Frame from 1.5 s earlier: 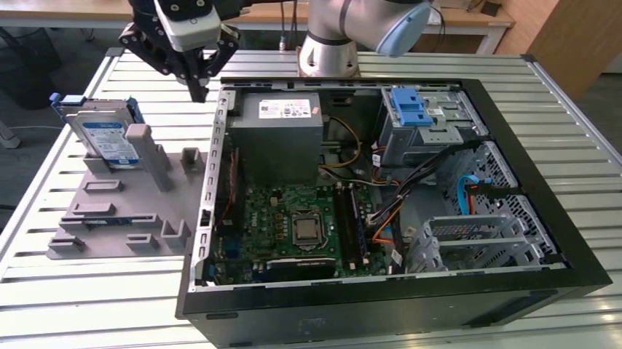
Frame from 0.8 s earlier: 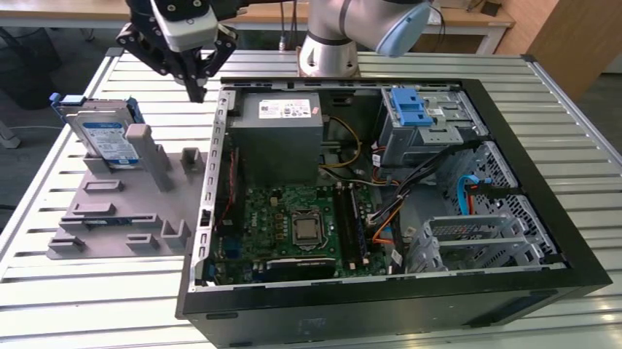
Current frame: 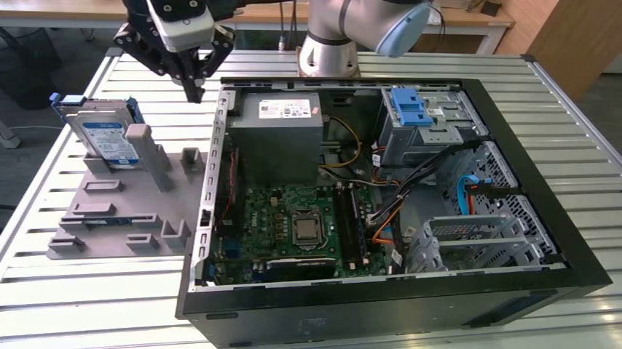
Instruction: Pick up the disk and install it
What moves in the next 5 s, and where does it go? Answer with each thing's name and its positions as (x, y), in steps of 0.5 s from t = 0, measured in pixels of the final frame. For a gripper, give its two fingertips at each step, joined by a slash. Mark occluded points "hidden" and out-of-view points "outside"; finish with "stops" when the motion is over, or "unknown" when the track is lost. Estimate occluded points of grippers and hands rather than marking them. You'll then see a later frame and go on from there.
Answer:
gripper: (199, 101)/(199, 101) (198, 101)/(197, 101) (196, 101)/(196, 101) (195, 101)/(195, 101) (194, 101)/(193, 101) (192, 101)/(192, 101) (191, 102)/(191, 102) stops

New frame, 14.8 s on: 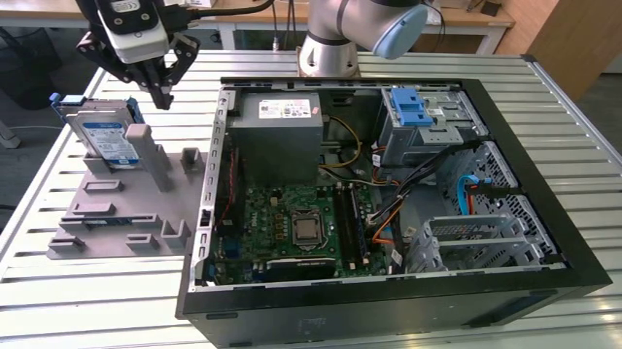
gripper: (168, 107)/(168, 107) (167, 108)/(166, 108) (166, 108)/(166, 108) (165, 108)/(164, 108) (158, 105)/(157, 105) (145, 102)/(145, 102) (132, 98)/(131, 98) (117, 97)/(117, 97) (103, 97)/(102, 97) (88, 97)/(88, 97) (73, 94)/(73, 94)

